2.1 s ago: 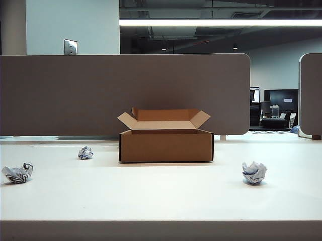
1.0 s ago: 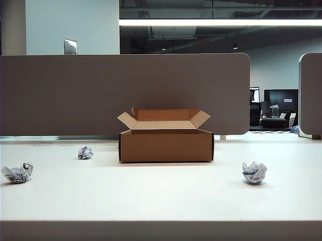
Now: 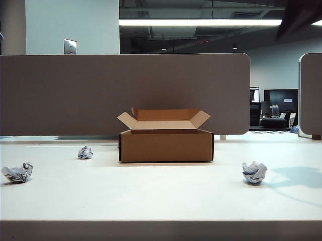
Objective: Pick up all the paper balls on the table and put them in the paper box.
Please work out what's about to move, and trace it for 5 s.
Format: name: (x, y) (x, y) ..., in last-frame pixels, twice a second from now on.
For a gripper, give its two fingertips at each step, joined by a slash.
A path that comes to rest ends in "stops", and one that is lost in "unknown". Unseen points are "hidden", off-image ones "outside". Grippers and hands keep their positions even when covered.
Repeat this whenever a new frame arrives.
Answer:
robot's left gripper: outside outside/(15, 91) outside/(17, 153) (4, 149)/(30, 150) (6, 166)/(31, 166) (9, 169)/(33, 170) (1, 170)/(25, 174) (0, 169)/(25, 174) (7, 178)/(31, 181) (12, 179)/(25, 181) (19, 165)/(31, 166)
robot's right gripper: (280, 45)/(280, 45) (238, 100)/(277, 101) (240, 120)/(279, 122) (239, 147)/(279, 148) (234, 150)/(275, 153) (233, 152)/(275, 155) (232, 158)/(276, 161) (239, 174)/(279, 173) (242, 174)/(276, 173) (253, 175)/(268, 174) (254, 175)/(267, 174)

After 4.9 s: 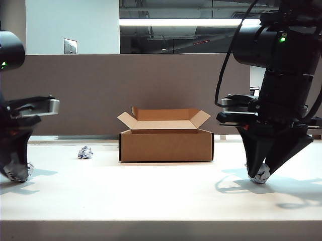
black-patterned crumpled paper ball: (19, 172) (18, 172) (19, 171) (39, 171) (48, 171) (48, 171) (48, 171) (47, 171) (60, 153) (111, 90) (138, 117)
white crumpled paper ball: (259, 173) (253, 163) (253, 163) (257, 163) (258, 163) (259, 164) (259, 164) (259, 164) (247, 148) (204, 91) (184, 123)
robot's left gripper: (12, 178)/(25, 179) (28, 138)/(40, 139) (9, 153)/(25, 156) (12, 172)/(28, 175) (33, 173)/(53, 172) (37, 165)/(57, 168) (39, 166)/(59, 169) (42, 174)/(57, 176) (44, 175)/(54, 176) (106, 96)/(115, 95) (136, 99)/(147, 96)
robot's right gripper: (254, 175)/(267, 174) (249, 163)/(259, 163) (250, 164)/(261, 164) (252, 165)/(263, 165) (255, 164)/(265, 164) (256, 165)/(266, 164) (256, 165)/(266, 164) (256, 165)/(266, 164) (255, 163)/(265, 162) (204, 93)/(212, 94) (179, 104)/(189, 105)

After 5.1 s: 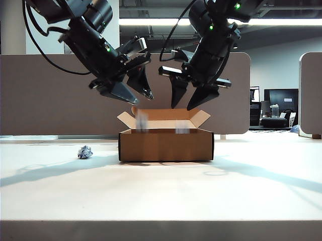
small crumpled paper ball: (86, 153) (86, 153) (86, 153) (89, 152) (91, 153) (95, 153) (95, 153) (94, 153) (95, 153) (96, 153) (98, 153)
robot's left gripper: (137, 102)/(152, 98) (123, 101)/(138, 99) (85, 131)/(101, 132) (84, 147)/(100, 148) (82, 148)/(97, 150) (89, 150)/(102, 151) (92, 143)/(102, 143) (99, 108)/(112, 108) (89, 145)/(109, 146) (89, 148)/(107, 149) (91, 149)/(103, 150)
robot's right gripper: (176, 108)/(191, 109) (178, 110)/(193, 112) (201, 123)/(216, 121) (204, 109)/(219, 107) (204, 109)/(219, 107) (204, 109)/(219, 108) (207, 110)/(220, 108) (208, 105)/(222, 103) (210, 105)/(223, 103) (214, 105)/(228, 103) (215, 105)/(228, 103)

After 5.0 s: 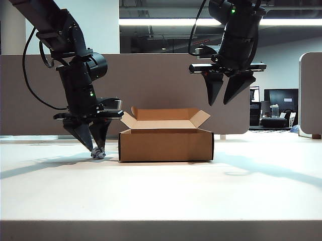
small crumpled paper ball: (98, 153) (100, 153) (100, 152) (109, 137) (141, 94) hidden hidden hidden hidden hidden hidden
robot's left gripper: (91, 149)/(103, 150) (94, 149)/(100, 150) (96, 149)/(99, 149) (99, 132)/(101, 133) (139, 92)/(145, 90) (132, 84)/(134, 83) outside outside outside outside outside
robot's right gripper: (215, 105)/(228, 103) (215, 105)/(229, 103) (215, 105)/(229, 103) (216, 105)/(230, 103) (221, 105)/(235, 104) (230, 80)/(234, 79) outside outside outside outside outside

